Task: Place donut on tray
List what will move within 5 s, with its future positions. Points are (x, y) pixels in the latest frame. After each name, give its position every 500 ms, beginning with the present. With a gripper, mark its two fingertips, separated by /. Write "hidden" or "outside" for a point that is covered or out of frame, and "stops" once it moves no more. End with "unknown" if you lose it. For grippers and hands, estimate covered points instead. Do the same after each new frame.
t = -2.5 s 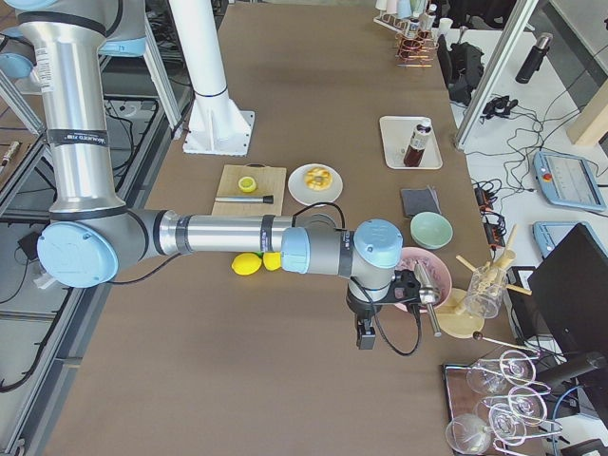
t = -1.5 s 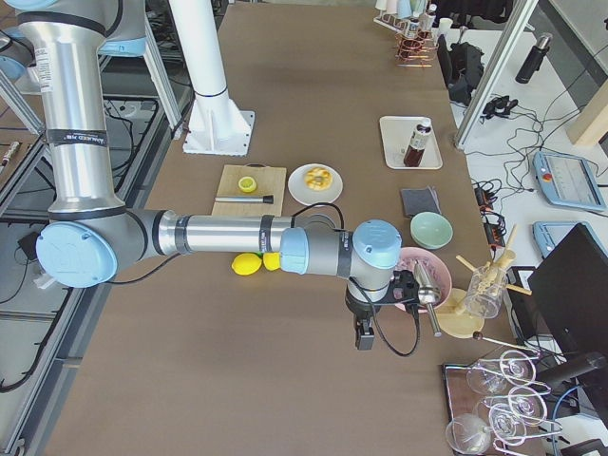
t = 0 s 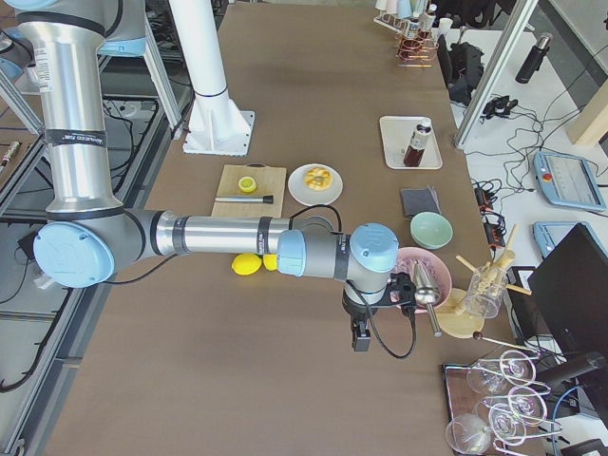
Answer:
white round plate: (315, 185) (315, 185) (315, 185) (315, 185) (315, 185) (315, 185) (315, 185) (315, 185) (315, 185) (318, 180) (328, 164)
yellow glazed donut: (318, 179) (318, 179) (318, 179) (318, 179) (318, 179) (318, 179) (318, 179) (318, 179) (318, 179) (321, 174) (331, 158)
left gripper: (361, 351)/(359, 345) (364, 342)/(362, 336) (367, 333)/(365, 328) (371, 319)/(368, 313) (374, 304)/(371, 298) (367, 279)/(364, 274) (350, 250)/(348, 244) (333, 235)/(332, 229) (317, 220)/(316, 214) (308, 204)/(308, 198) (317, 185)/(317, 179)

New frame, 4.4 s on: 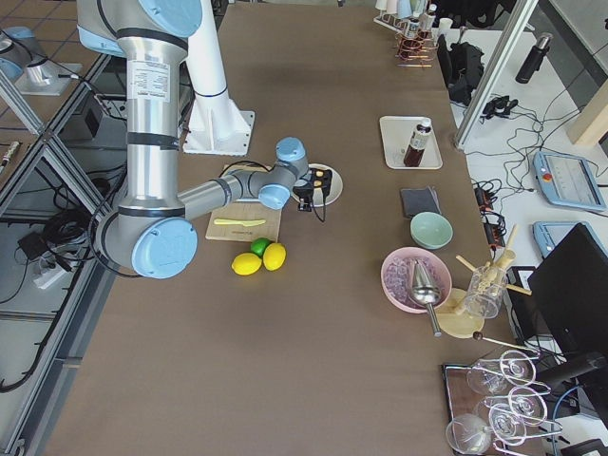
white round plate: (315, 185) (325, 169) (335, 152) (337, 125) (338, 98) (338, 70) (339, 67) (339, 65) (339, 64) (338, 64) (346, 71)
yellow glazed donut: (318, 179) (328, 163) (338, 147) (340, 121) (341, 94) (342, 67) (342, 65) (343, 63) (343, 62) (342, 62) (350, 68)
left gripper: (305, 210)/(305, 203) (314, 191)/(314, 184) (324, 171)/(323, 166) (324, 142)/(321, 138) (322, 111)/(318, 109) (321, 80)/(315, 80) (321, 78)/(313, 78) (322, 75)/(312, 75) (322, 73)/(312, 73) (322, 72)/(312, 69) (324, 78)/(316, 73)
right gripper: outside outside outside outside outside (338, 37)/(345, 37) (334, 41)/(340, 41) (329, 45)/(336, 45) (325, 50)/(332, 50) (326, 56)/(332, 57) (333, 62)/(338, 64)

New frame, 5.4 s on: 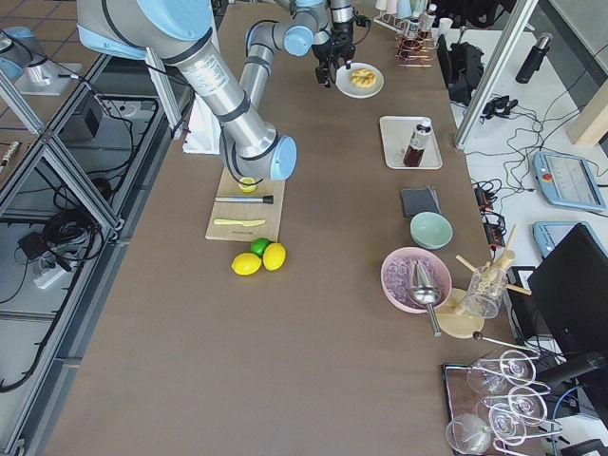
white round plate: (359, 81) (388, 96) (413, 111) (416, 126) (414, 130) stops
yellow glazed donut: (363, 78) (390, 93) (414, 108) (417, 122) (416, 126) stops
left gripper: (328, 87)/(321, 83) (356, 131)/(353, 126) (380, 175)/(382, 170) (385, 223)/(392, 218) (382, 247)/(390, 243) (377, 267)/(387, 263) (367, 307)/(377, 305) (362, 325)/(370, 322) (356, 343)/(362, 340) stops
right gripper: (344, 66)/(349, 68) (369, 80)/(374, 82) (391, 94)/(397, 96) (395, 110)/(401, 111) (386, 103)/(396, 105) (374, 91)/(389, 95) outside outside outside outside outside

